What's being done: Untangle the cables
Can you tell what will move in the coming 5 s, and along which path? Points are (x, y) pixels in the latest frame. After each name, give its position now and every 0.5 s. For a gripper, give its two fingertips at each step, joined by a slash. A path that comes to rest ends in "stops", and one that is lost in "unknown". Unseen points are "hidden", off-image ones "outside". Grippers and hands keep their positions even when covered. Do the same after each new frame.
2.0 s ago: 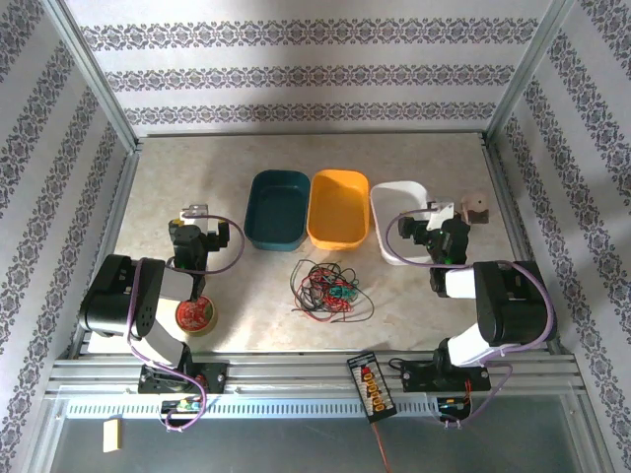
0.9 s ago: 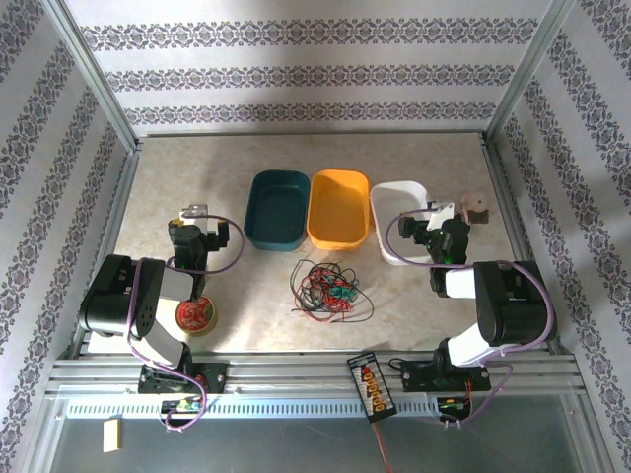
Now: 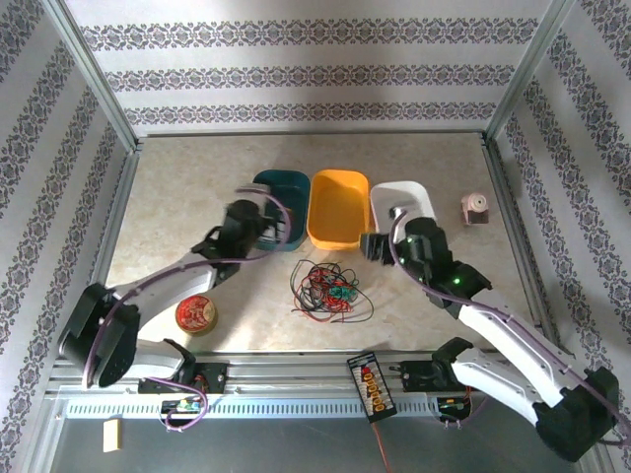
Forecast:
black cable: (345, 298) (345, 298) (353, 291) (399, 247) (450, 183) (437, 169) (419, 194) (404, 215) (405, 220) stops
robot's left gripper: (247, 206)/(282, 211) (321, 255)/(344, 280) (315, 254)/(341, 273) (311, 254)/(338, 272) (309, 252)/(336, 270) (307, 249)/(335, 266) (307, 229)/(338, 242) (288, 219)/(323, 226) (276, 223)/(311, 228) (233, 231)/(267, 221) (227, 239)/(261, 228)
robot's right gripper: (365, 233)/(391, 229) (364, 308)/(380, 305) (379, 295)/(379, 295) (432, 240)/(432, 240) (499, 181)/(499, 181) (478, 168)/(478, 168) (446, 208)/(446, 208) (428, 224)/(428, 224) (411, 209)/(428, 215) (300, 281)/(313, 269) (304, 273)/(316, 261)

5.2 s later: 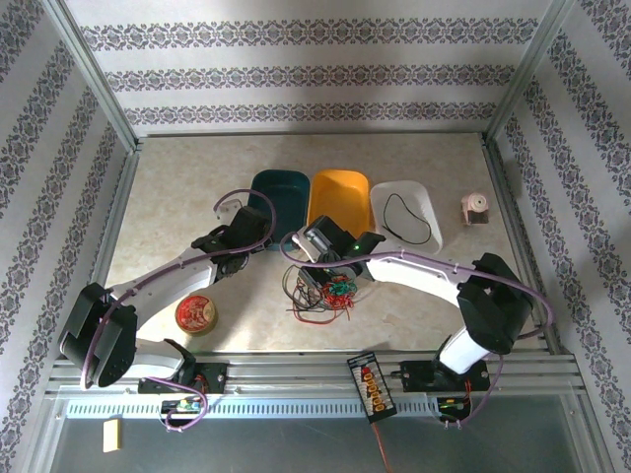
black cable: (306, 286) (332, 238) (358, 191) (382, 162) (399, 209) (402, 219) stops
robot's left gripper: (227, 240)/(261, 229) (264, 238)/(295, 236) (304, 255)/(329, 264) (296, 245)/(324, 252) (287, 235)/(318, 238) (285, 232)/(316, 235) (283, 231)/(314, 234) (280, 238)/(312, 241) (285, 247)/(316, 253) (259, 249)/(292, 247) (254, 243)/(287, 239)
robot's right gripper: (306, 275)/(315, 266) (327, 232)/(327, 232) (346, 201)/(346, 201) (418, 154)/(418, 154) (414, 206)/(414, 206) (401, 227)/(404, 228) (413, 207)/(431, 215) (345, 258)/(362, 253) (338, 274)/(353, 269) (319, 262)/(332, 256) (313, 276)/(320, 271)

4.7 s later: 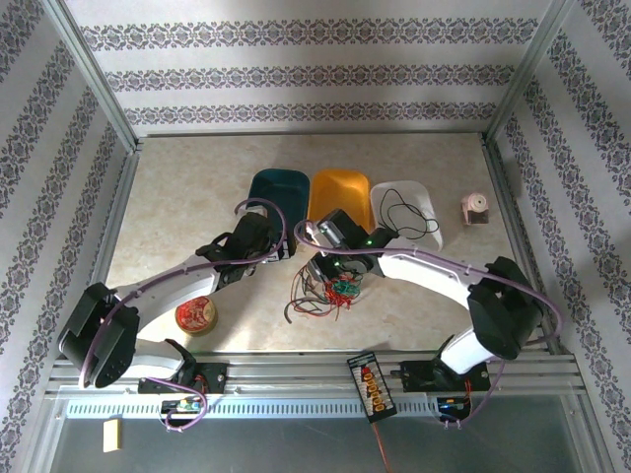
black cable: (325, 275) (325, 275) (332, 271) (344, 262) (362, 238) (381, 212) (402, 202) (416, 207) stops
black cable: (332, 272) (332, 272) (332, 272) (335, 271) (341, 267) (346, 261) (360, 252) (372, 246) stops
robot's left gripper: (255, 244)/(288, 240) (255, 243)/(288, 240) (284, 250)/(313, 257) (313, 255)/(339, 270) (310, 260)/(336, 276) (308, 262)/(334, 277) (306, 266)/(332, 282) (308, 267)/(333, 285) (355, 233)/(376, 258) (381, 255)/(398, 278) (400, 253)/(409, 263)
robot's right gripper: (313, 270)/(322, 264) (316, 277)/(319, 275) (330, 247)/(330, 247) (350, 228)/(350, 228) (379, 202)/(379, 202) (415, 157)/(415, 157) (446, 127)/(447, 127) (451, 127)/(452, 127) (456, 135)/(456, 135) (451, 137)/(452, 137) (449, 137)/(449, 137)

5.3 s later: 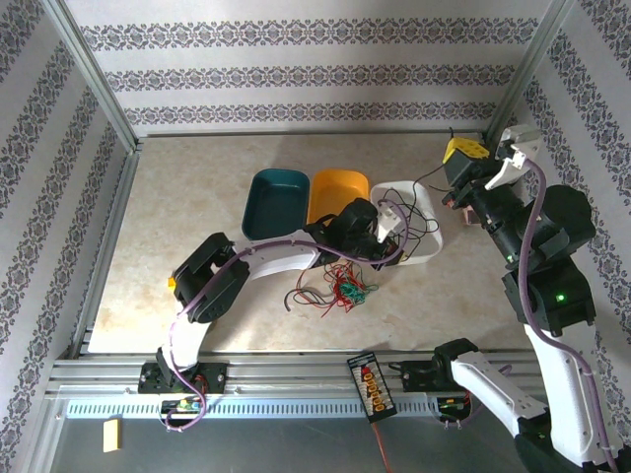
black cable: (419, 205) (412, 200) (407, 198) (411, 198) (416, 200) (496, 211) (516, 214) (471, 199) (440, 183) (419, 200) (405, 219)
black cable: (375, 245) (356, 235) (336, 226) (324, 223) (319, 223) (304, 229) (295, 239) (299, 244) (301, 248) stops
robot's left gripper: (403, 254)/(403, 254) (368, 235)/(368, 235) (323, 219)/(323, 220) (302, 217)/(302, 217) (293, 213)/(293, 213) (282, 212)/(282, 212) (285, 219)/(285, 219) (302, 233)/(302, 233) (304, 233)/(304, 233) (309, 234)/(309, 234) (312, 235)/(312, 235)
robot's right gripper: (451, 141)/(451, 141) (463, 159)/(464, 159) (493, 167)/(493, 167) (525, 174)/(525, 174) (542, 179)/(542, 180) (565, 186)/(566, 186) (528, 162)/(528, 162) (503, 129)/(503, 129) (490, 118)/(490, 118) (427, 178)/(427, 178) (398, 213)/(399, 213)

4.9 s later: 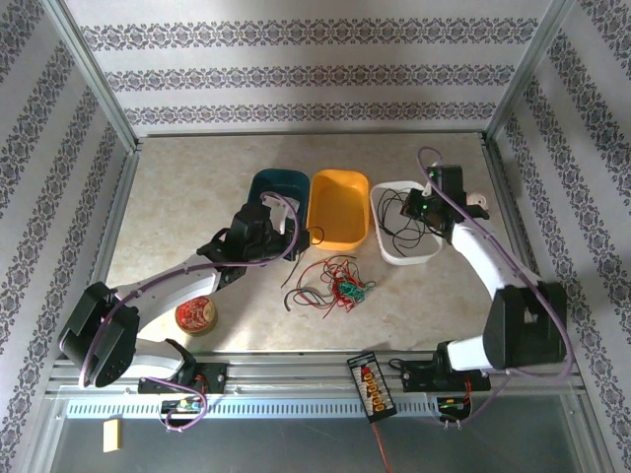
black cable: (304, 248) (304, 248) (308, 232) (357, 179) (398, 204) (408, 217) stops
black cable: (309, 297) (309, 297) (309, 297) (309, 297) (309, 297) (309, 297) (309, 297) (309, 297) (309, 297) (317, 277) (344, 240)
robot's left gripper: (311, 236)/(311, 236) (313, 237)/(313, 237) (315, 229)/(315, 229) (353, 174)/(354, 174) (415, 204)/(415, 204) (411, 214)/(411, 214) (396, 205)/(417, 213) (290, 212)/(315, 210) (230, 232)/(254, 219) (237, 229)/(262, 219) (288, 222)/(314, 222)
robot's right gripper: (409, 203)/(409, 203) (391, 223)/(391, 223) (397, 189)/(418, 197) (434, 190)/(460, 202) (447, 208)/(474, 221) (447, 211)/(475, 223) (438, 213)/(465, 224) (348, 263)/(369, 253) (300, 309)/(313, 288) (308, 294)/(308, 294) (345, 225)/(346, 225)

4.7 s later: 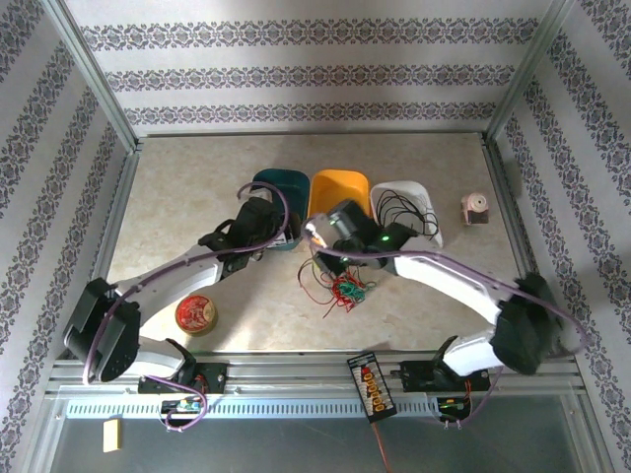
black cable: (323, 260) (362, 222) (401, 183) (430, 159) (419, 188) (408, 217) (407, 222) stops
robot's left gripper: (267, 226)/(293, 221) (299, 224)/(324, 227) (312, 235)/(335, 242) (312, 239)/(336, 247) (310, 239)/(334, 246) (309, 236)/(334, 243) (307, 233)/(332, 241) (311, 240)/(335, 249) (299, 262)/(322, 270) (284, 280)/(299, 286) (294, 284)/(294, 284)
robot's right gripper: (316, 261)/(316, 261) (375, 207)/(375, 207) (411, 193)/(411, 193) (428, 150)/(428, 150) (420, 173)/(420, 173) (401, 208)/(401, 208) (398, 214)/(411, 218) (381, 212)/(401, 214) (347, 277)/(364, 271) (348, 277)/(366, 270) (351, 271)/(369, 264)

